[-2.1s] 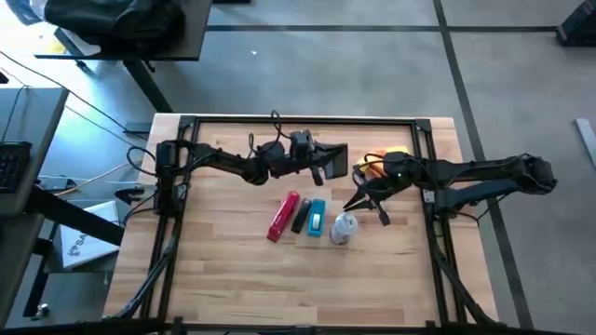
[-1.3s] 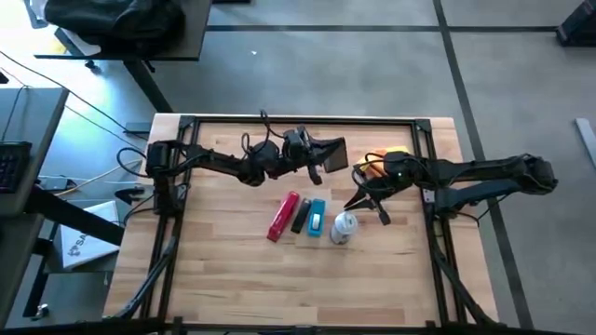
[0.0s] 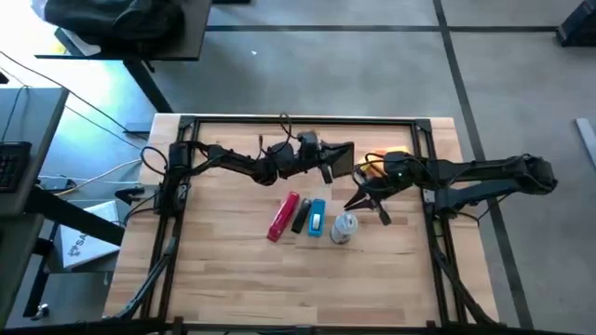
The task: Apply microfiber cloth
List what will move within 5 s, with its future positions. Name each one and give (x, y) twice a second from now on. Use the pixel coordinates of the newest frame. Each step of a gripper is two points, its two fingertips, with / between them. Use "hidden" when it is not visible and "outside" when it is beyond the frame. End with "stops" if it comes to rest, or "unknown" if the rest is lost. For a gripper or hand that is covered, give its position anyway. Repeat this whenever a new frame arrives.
black smartphone: (342, 160) (340, 155) (334, 167) (329, 159) (332, 157) (336, 159) (337, 164) (336, 168) stops
left gripper: (351, 144)/(349, 148) (348, 142)/(347, 146) (348, 156)/(346, 159) (343, 155)/(341, 157) (343, 169)/(342, 171) (345, 174)/(344, 177) (345, 180)/(344, 183) (343, 185)/(342, 188) stops

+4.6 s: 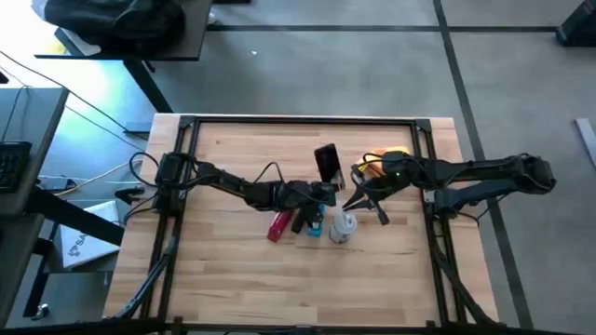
black smartphone: (330, 167) (334, 168) (331, 158) (334, 172) (336, 182) (335, 174) (334, 167) (315, 170) (283, 175) (259, 177) (255, 176)
left gripper: (339, 185)/(338, 188) (341, 185)/(340, 188) (340, 174)/(339, 177) (342, 190)/(341, 193) (344, 201)/(342, 204) (342, 192)/(341, 194) (340, 182)/(339, 185) (329, 179)/(328, 182) (295, 167)/(293, 169) (264, 165)/(262, 169) (257, 163)/(256, 167)
right gripper: (342, 207)/(344, 210) (343, 207)/(345, 210) (343, 207)/(345, 210) (343, 207)/(345, 210) (343, 207)/(344, 210) (342, 207)/(344, 210) (342, 207)/(344, 209) (341, 200)/(343, 204) (345, 189)/(347, 192) (335, 190)/(337, 193) (330, 211)/(338, 217)

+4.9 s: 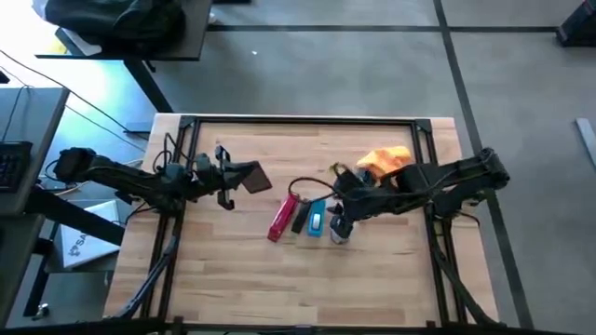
white spray bottle: (344, 228) (344, 228) (344, 228) (344, 228) (358, 241) (379, 261) (401, 291) (394, 286) (392, 281) stops
right gripper: (329, 207)/(335, 213) (332, 220)/(346, 228) (333, 222)/(352, 230) (333, 225)/(350, 233) (348, 238)/(365, 246) (368, 255)/(386, 266) (390, 282)/(407, 294) (384, 278)/(400, 294) (380, 271)/(396, 291) (370, 236)/(386, 253) (360, 187)/(374, 195)

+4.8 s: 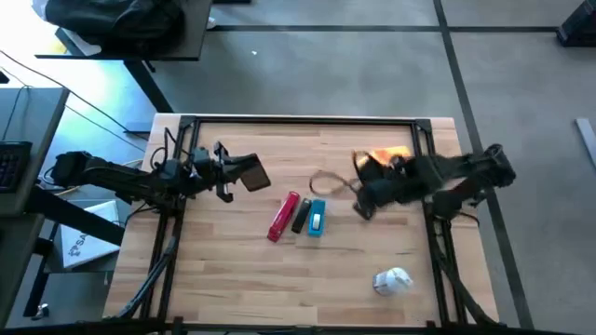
black smartphone: (253, 173) (254, 176) (257, 176) (267, 170) (277, 163) (291, 174) (291, 177) (292, 179) (293, 173) (292, 166) (290, 160)
orange microfiber cloth: (385, 163) (384, 163) (378, 162) (350, 155) (322, 148) (297, 170) (298, 174) stops
left gripper: (256, 158)/(254, 162) (258, 161)/(256, 165) (262, 162)/(260, 166) (271, 154)/(269, 157) (280, 145)/(278, 149) (292, 158)/(291, 162) (293, 160)/(291, 164) (293, 162)/(292, 165) (294, 155)/(292, 158) (293, 146)/(291, 150) (290, 141)/(288, 145)
right gripper: (357, 194)/(372, 203) (365, 178)/(377, 184) (368, 164)/(377, 167) (347, 159)/(351, 162) (325, 154)/(326, 157) (292, 171)/(293, 175) (294, 174)/(295, 178) (293, 168)/(294, 172) (292, 165)/(293, 169) (292, 170)/(293, 173) (291, 175)/(292, 179)

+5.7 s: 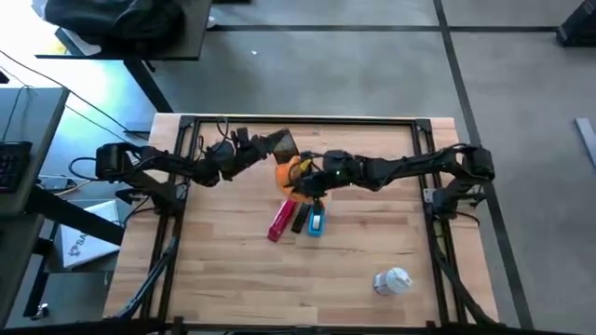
black smartphone: (287, 153) (288, 162) (290, 160) (292, 154) (292, 154) (293, 163) (291, 154) (284, 163) (287, 171) (293, 177) (294, 194)
orange microfiber cloth: (295, 179) (302, 165) (304, 174) (304, 187) (293, 183) (293, 172) (295, 196) (323, 153) (313, 174) (304, 187) (295, 176)
left gripper: (286, 133)/(284, 137) (289, 139)/(287, 143) (290, 138)/(289, 142) (292, 135)/(290, 139) (292, 135)/(290, 139) (296, 142)/(294, 146) (291, 131)/(289, 135) (297, 159)/(295, 162) (295, 186)/(294, 188) (300, 194)/(299, 196) (302, 210)/(301, 213)
right gripper: (290, 182)/(292, 186) (300, 164)/(301, 168) (299, 169)/(300, 173) (295, 181)/(297, 184) (299, 166)/(300, 169) (295, 151)/(296, 154) (304, 183)/(305, 186) (332, 144)/(333, 148) (312, 160)/(314, 164) (295, 182)/(297, 186) (286, 167)/(288, 170)

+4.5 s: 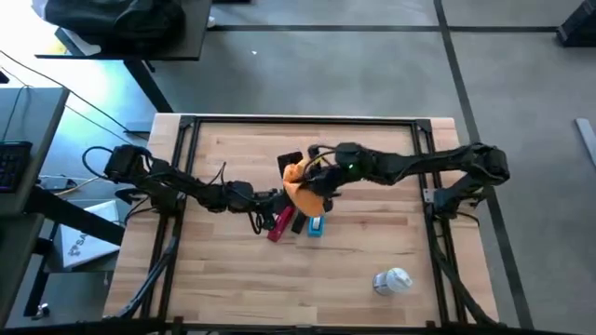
black smartphone: (293, 177) (294, 194) (293, 189) (293, 194) (293, 198) (294, 199) (297, 201) (300, 204) stops
orange microfiber cloth: (304, 187) (295, 176) (303, 185) (304, 181) (306, 176) (300, 156) (295, 181) (294, 178) (293, 174) (291, 171) (293, 184)
left gripper: (300, 194)/(299, 196) (302, 210)/(301, 213) (301, 207)/(300, 209) (301, 213)/(300, 216) (302, 219)/(301, 222) (302, 222)/(301, 225) (306, 221)/(305, 224) (309, 222)/(308, 224) (309, 224)/(308, 226) (308, 224)/(307, 227) (311, 220)/(310, 222)
right gripper: (295, 182)/(297, 186) (286, 167)/(288, 170) (296, 181)/(298, 184) (298, 172)/(300, 175) (299, 163)/(301, 166) (304, 152)/(305, 154) (296, 187)/(297, 190) (290, 185)/(291, 189) (290, 172)/(292, 175) (292, 181)/(294, 183) (294, 202)/(296, 205)

